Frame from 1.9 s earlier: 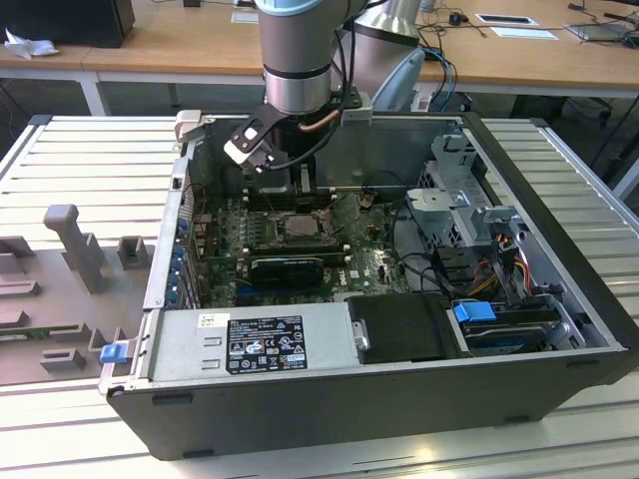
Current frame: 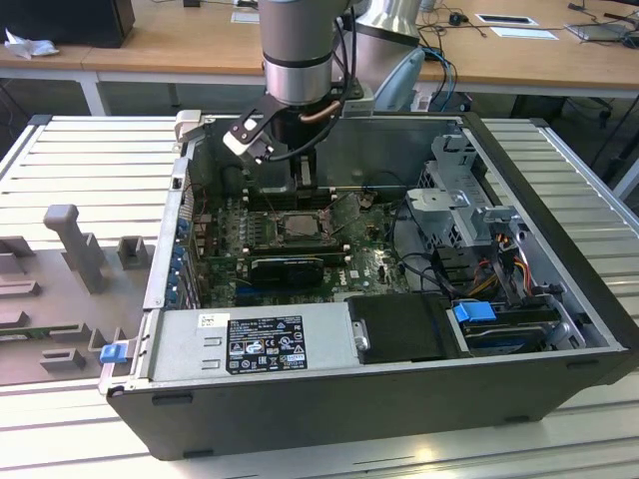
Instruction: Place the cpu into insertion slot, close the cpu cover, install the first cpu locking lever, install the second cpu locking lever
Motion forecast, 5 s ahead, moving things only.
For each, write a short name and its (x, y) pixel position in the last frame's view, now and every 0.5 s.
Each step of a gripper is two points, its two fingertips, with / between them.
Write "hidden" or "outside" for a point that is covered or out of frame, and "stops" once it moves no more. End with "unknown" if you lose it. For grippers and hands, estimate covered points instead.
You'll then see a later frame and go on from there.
gripper: (304, 207)/(304, 207) (304, 204)/(304, 204) (305, 200)/(305, 199) (307, 199)/(307, 199) (309, 195)/(309, 195) (317, 193)/(317, 193) (324, 193)/(324, 193) (329, 193)/(329, 193) (333, 193)/(333, 193) (338, 193)/(338, 193) (345, 193)/(345, 192)

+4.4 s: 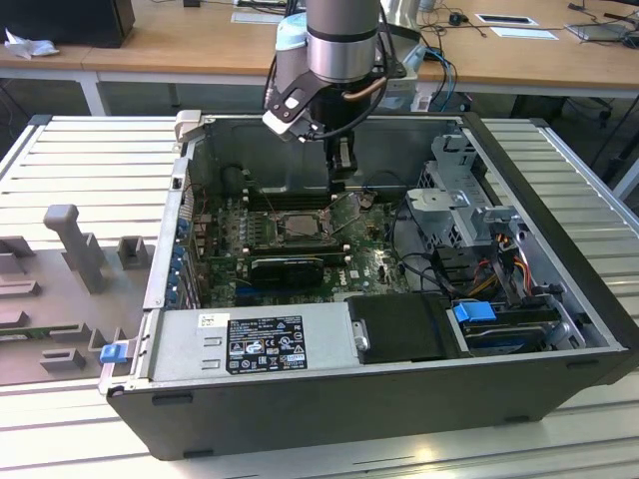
gripper: (336, 193)/(336, 193) (344, 193)/(344, 192) (349, 193)/(349, 192) (354, 193)/(353, 192) (357, 193)/(357, 192) (361, 192)/(361, 192) (365, 193)/(365, 193) (371, 200)/(371, 199) (369, 206)/(369, 206) (364, 206)/(364, 206) (359, 207)/(359, 206)

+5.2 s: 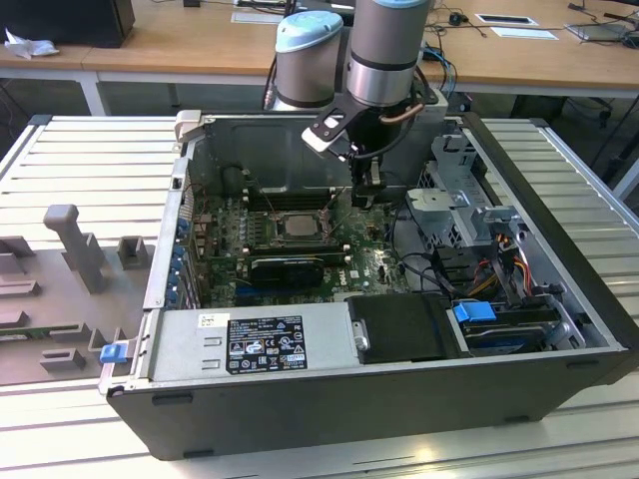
gripper: (358, 207)/(358, 206) (356, 207)/(356, 206) (353, 207)/(353, 206) (351, 207)/(351, 206) (350, 207)/(349, 206) (349, 207)/(348, 206) (347, 207)/(347, 206) (344, 207)/(344, 207) stops

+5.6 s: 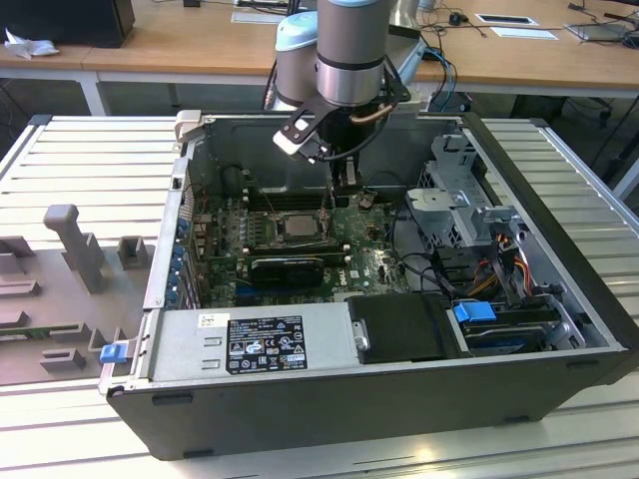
metal CPU socket cover: (326, 209) (325, 209) (324, 209) (324, 209) (321, 210) (316, 214) (311, 218) (306, 222) (303, 226) stops
gripper: (340, 207)/(340, 207) (339, 207)/(338, 207) (338, 207)/(338, 207) (339, 207)/(339, 207) (338, 207)/(338, 207) (333, 208)/(333, 207) (328, 210)/(328, 210) (323, 214)/(322, 214) (307, 215)/(307, 215) (302, 215)/(302, 215) (299, 215)/(299, 215)

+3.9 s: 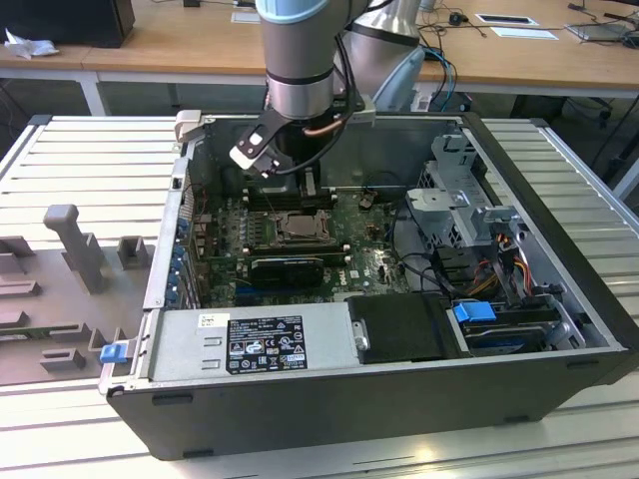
gripper: (309, 215)/(309, 215) (303, 215)/(303, 215) (300, 215)/(300, 215) (299, 214)/(299, 213) (299, 211)/(299, 211) (299, 208)/(299, 207) (299, 206)/(299, 205) (299, 203)/(299, 203) (300, 200)/(300, 200) stops

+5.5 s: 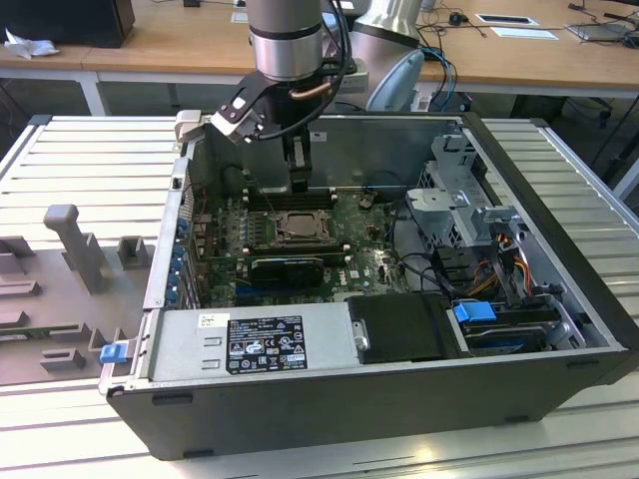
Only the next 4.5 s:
gripper: (300, 192)/(300, 192) (300, 186)/(300, 186) (301, 176)/(301, 176) stops

